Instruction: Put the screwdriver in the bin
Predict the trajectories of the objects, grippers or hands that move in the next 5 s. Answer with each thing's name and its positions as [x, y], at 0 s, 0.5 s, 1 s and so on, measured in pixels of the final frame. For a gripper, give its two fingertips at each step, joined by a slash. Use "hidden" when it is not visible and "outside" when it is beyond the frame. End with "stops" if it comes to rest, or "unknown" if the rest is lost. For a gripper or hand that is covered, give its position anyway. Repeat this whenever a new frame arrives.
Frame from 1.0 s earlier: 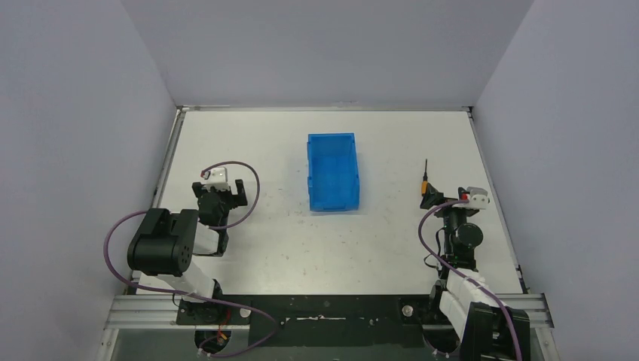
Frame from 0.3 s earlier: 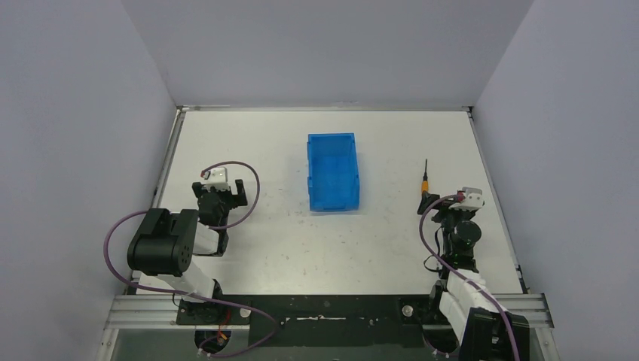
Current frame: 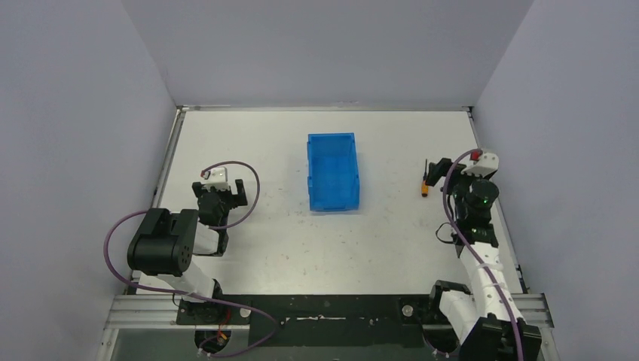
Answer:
orange-handled screwdriver: [425, 179] [425, 179] [425, 179] [425, 179] [425, 179] [425, 179] [425, 176] [427, 163] [420, 140] [382, 128] [354, 125]
right gripper: [427, 183]/[463, 185] [425, 158]/[463, 160] [416, 163]/[454, 165] [411, 176]/[447, 178] [411, 184]/[443, 186] [416, 185]/[435, 186] [420, 183]/[430, 184] [421, 172]/[431, 173] [415, 151]/[425, 151] [379, 143]/[390, 142] [354, 145]/[365, 143]

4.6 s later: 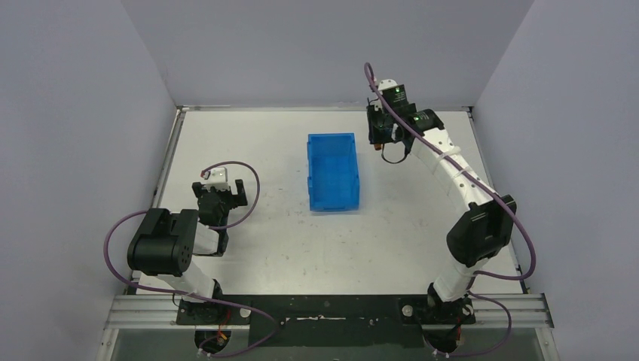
orange-handled screwdriver: [373, 126] [350, 125] [330, 125] hidden hidden [334, 178] stops
right gripper: [371, 142]/[382, 141] [351, 145]/[361, 143] [334, 154]/[344, 150] [336, 177]/[345, 173] [334, 186]/[346, 179] [327, 188]/[351, 176] [319, 172]/[357, 156] [358, 146]/[408, 137] [411, 134]/[466, 134] [417, 141]/[472, 140] [418, 142]/[476, 141]

